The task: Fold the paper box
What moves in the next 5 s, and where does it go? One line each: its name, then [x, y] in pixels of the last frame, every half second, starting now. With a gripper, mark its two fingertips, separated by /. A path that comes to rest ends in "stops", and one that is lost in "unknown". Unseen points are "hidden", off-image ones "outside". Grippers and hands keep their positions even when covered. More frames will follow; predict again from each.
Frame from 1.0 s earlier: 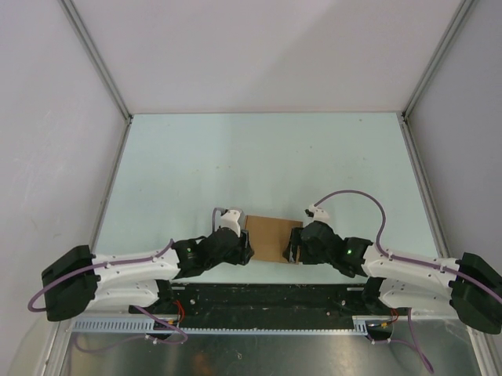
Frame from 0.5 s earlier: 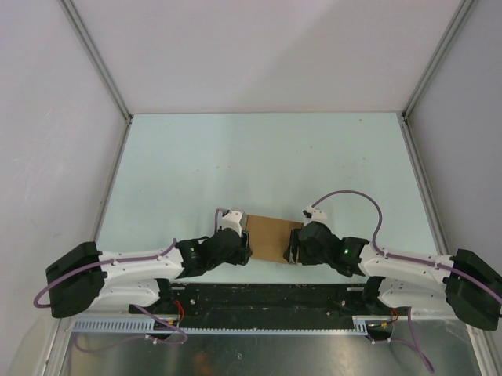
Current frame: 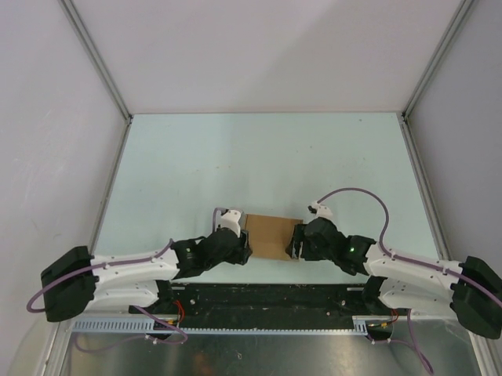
robot's left gripper: [240, 246]/[251, 250] [242, 222]/[251, 225] [280, 190]/[280, 190] [276, 209]/[276, 209] [257, 218]/[257, 218] [248, 236]/[248, 236] [251, 244]/[251, 244] [252, 246]/[252, 246] [251, 245]/[251, 245] [245, 247]/[245, 247] [249, 263]/[249, 263]
robot's right gripper: [287, 250]/[303, 250] [294, 244]/[308, 245] [301, 250]/[301, 250] [294, 258]/[294, 258] [293, 257]/[293, 257] [296, 250]/[296, 250] [291, 249]/[291, 249] [285, 248]/[285, 248] [294, 246]/[294, 246] [303, 255]/[303, 255] [293, 273]/[293, 273]

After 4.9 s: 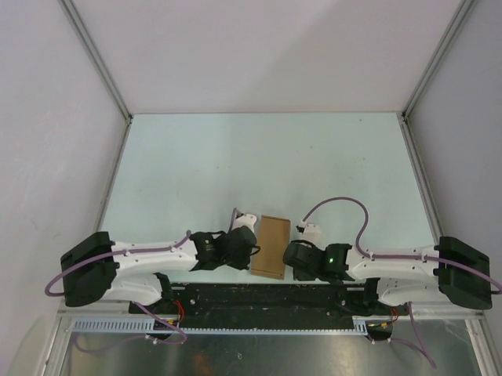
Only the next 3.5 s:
robot's left gripper: [249, 260]/[249, 260] [252, 268]/[252, 268] [254, 268]/[254, 268] [251, 264]/[251, 264] [243, 229]/[243, 229] [253, 230]/[253, 230] [260, 234]/[260, 234] [249, 231]/[249, 231]
robot's right gripper: [295, 272]/[295, 272] [287, 276]/[287, 276] [286, 276]/[286, 276] [299, 257]/[299, 257] [309, 235]/[309, 235] [300, 232]/[300, 232] [290, 230]/[290, 230] [296, 227]/[296, 227]

